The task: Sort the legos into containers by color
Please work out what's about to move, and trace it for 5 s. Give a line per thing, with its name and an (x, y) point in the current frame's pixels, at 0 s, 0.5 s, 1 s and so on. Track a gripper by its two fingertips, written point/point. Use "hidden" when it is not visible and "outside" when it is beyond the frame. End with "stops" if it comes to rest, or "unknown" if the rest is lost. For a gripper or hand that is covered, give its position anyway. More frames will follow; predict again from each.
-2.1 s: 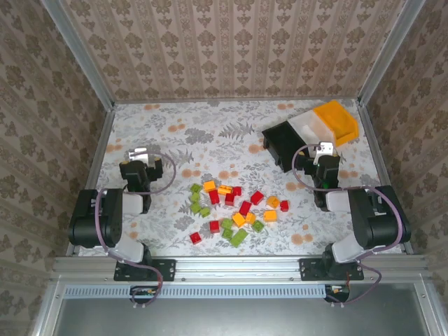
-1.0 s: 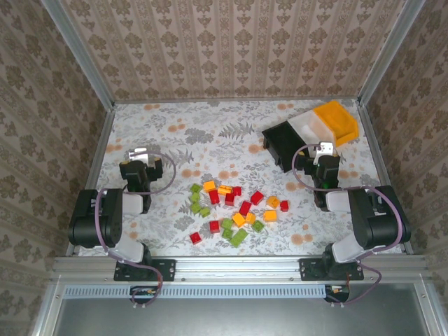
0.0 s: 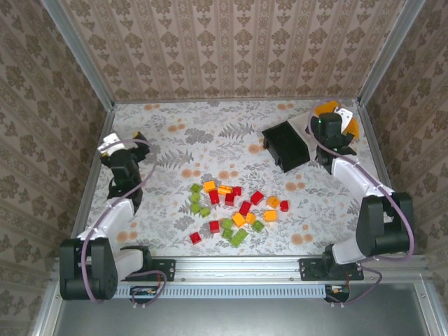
black, white and orange three-compartment bin: (310, 135) (310, 135) (306, 136) (282, 142) (246, 152) (235, 154) stops
robot's left gripper: (111, 148)/(134, 134) (117, 150)/(133, 134) (139, 154)/(157, 140) (148, 163)/(167, 151) (144, 169)/(164, 157) (143, 173)/(163, 161) (144, 173)/(164, 161) (158, 175)/(179, 166) (161, 176)/(182, 168) stops
robot's right gripper: (318, 122)/(342, 133) (299, 136)/(319, 141) (291, 144)/(299, 145) (261, 148)/(265, 148) (227, 161)/(231, 161) (216, 162)/(221, 162) (209, 157)/(224, 158) (262, 180)/(277, 181) (282, 201)/(296, 203) (282, 206)/(293, 208) (282, 197)/(287, 198)

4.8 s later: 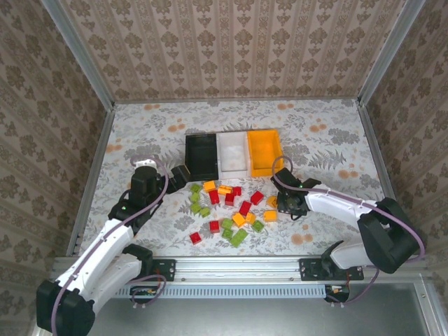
small red lego brick: hidden hidden (264, 156) hidden (263, 145) stops
red lego brick: (214, 227) (214, 227) (214, 227) (214, 227) (214, 227) (224, 229) hidden hidden hidden hidden hidden
robot's left gripper: (163, 177)/(184, 169) (163, 182)/(184, 174) (164, 189)/(184, 181) (177, 200)/(195, 196) (189, 219)/(208, 221) (203, 218)/(222, 224) (206, 214)/(226, 221) (209, 226)/(225, 234) (214, 228)/(223, 232) (221, 202)/(230, 205) (257, 147)/(265, 150)
robot's right gripper: (284, 206)/(290, 207) (266, 160)/(271, 162) (261, 147)/(272, 150) (257, 156)/(271, 159) (262, 168)/(275, 170) (264, 169)/(278, 172) (266, 168)/(280, 171) (268, 168)/(281, 171) (269, 166)/(283, 170) (276, 168)/(290, 173) (280, 173)/(293, 178)

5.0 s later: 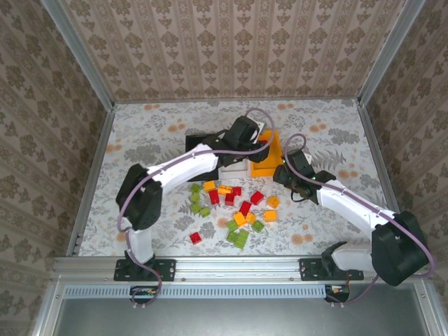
orange lego brick: (270, 216) (270, 216) (270, 216) (270, 216) hidden hidden hidden (234, 161) stops
robot's left gripper: (257, 147)/(265, 150) (260, 135)/(276, 139) (235, 143)/(258, 148) (203, 182)/(227, 188) (191, 187)/(216, 192) (184, 191)/(209, 195) (174, 199)/(199, 200) (174, 202)/(197, 202) (194, 212)/(212, 217) (203, 209)/(217, 214) (207, 211)/(214, 214)
robot's right gripper: (280, 173)/(293, 178) (280, 173)/(295, 178) (267, 185)/(282, 187) (263, 211)/(282, 211) (267, 215)/(277, 215) (247, 182)/(256, 181) (230, 156)/(239, 155) (228, 156)/(244, 155) (239, 164)/(256, 165) (245, 160)/(262, 161) (248, 161)/(265, 162)

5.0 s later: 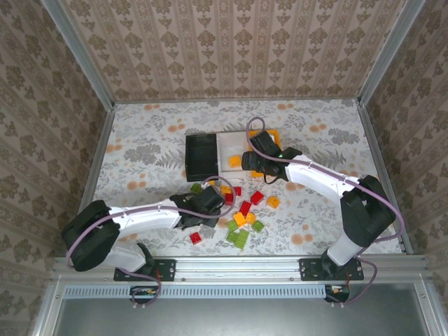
orange lego brick: (273, 202) (273, 202) (273, 202) hidden hidden hidden hidden hidden hidden hidden (234, 148)
robot's left gripper: (207, 211)/(214, 214) (194, 171)/(202, 172) (199, 153)/(208, 154) (199, 148)/(224, 150) (198, 180)/(223, 186) (190, 186)/(215, 190) (187, 189)/(211, 191) (186, 190)/(211, 192) (185, 190)/(209, 191) (177, 197)/(202, 197) (177, 204)/(201, 205)
robot's right gripper: (248, 161)/(265, 162) (251, 163)/(268, 165) (256, 168)/(273, 170) (267, 184)/(285, 186) (269, 199)/(286, 201) (269, 203)/(284, 204) (270, 203)/(284, 204) (272, 202)/(283, 203) (265, 189)/(274, 189) (229, 159)/(239, 158) (225, 153)/(242, 152)

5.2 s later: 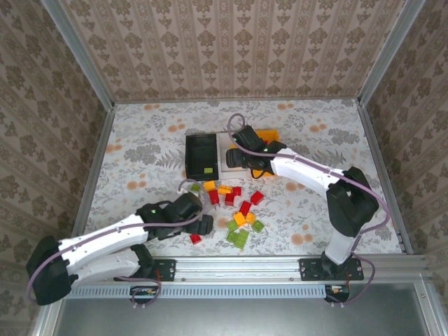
red lego brick: (195, 238) hidden hidden hidden hidden hidden (262, 157) stops
robot's left gripper: (183, 218)/(207, 222) (187, 237)/(205, 241) (188, 236)/(198, 239) (207, 212)/(216, 214) (246, 153)/(255, 156) (258, 143)/(268, 145) (247, 144)/(269, 149) (208, 175)/(231, 179) (190, 192)/(213, 194) (188, 195)/(211, 197) (186, 195)/(210, 196)
robot's right gripper: (232, 158)/(249, 157) (240, 162)/(257, 162) (243, 161)/(261, 161) (265, 164)/(282, 167) (277, 169)/(294, 173) (279, 171)/(296, 176) (274, 174)/(292, 179) (252, 193)/(272, 195) (256, 194)/(268, 196) (263, 196)/(279, 198) (266, 193)/(276, 194)

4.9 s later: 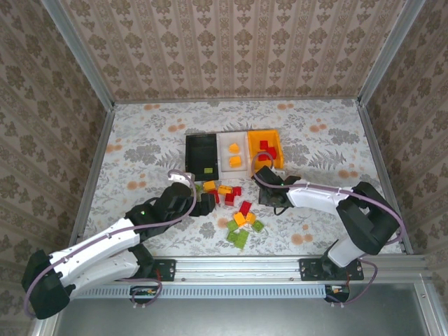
robot's left gripper: (187, 195)/(211, 197) (185, 196)/(209, 197) (183, 198)/(207, 199) (187, 208)/(207, 210) (188, 207)/(201, 207) (188, 210)/(198, 210) (184, 171)/(194, 170) (197, 151)/(212, 150) (195, 143)/(220, 142) (188, 188)/(212, 189) (180, 194)/(204, 193)
robot's right gripper: (266, 196)/(276, 197) (263, 154)/(274, 156) (259, 145)/(277, 150) (260, 152)/(278, 156) (261, 151)/(280, 156) (261, 151)/(279, 155) (263, 157)/(281, 162) (266, 159)/(284, 164) (262, 168)/(281, 171) (252, 213)/(269, 208) (252, 229)/(267, 222)

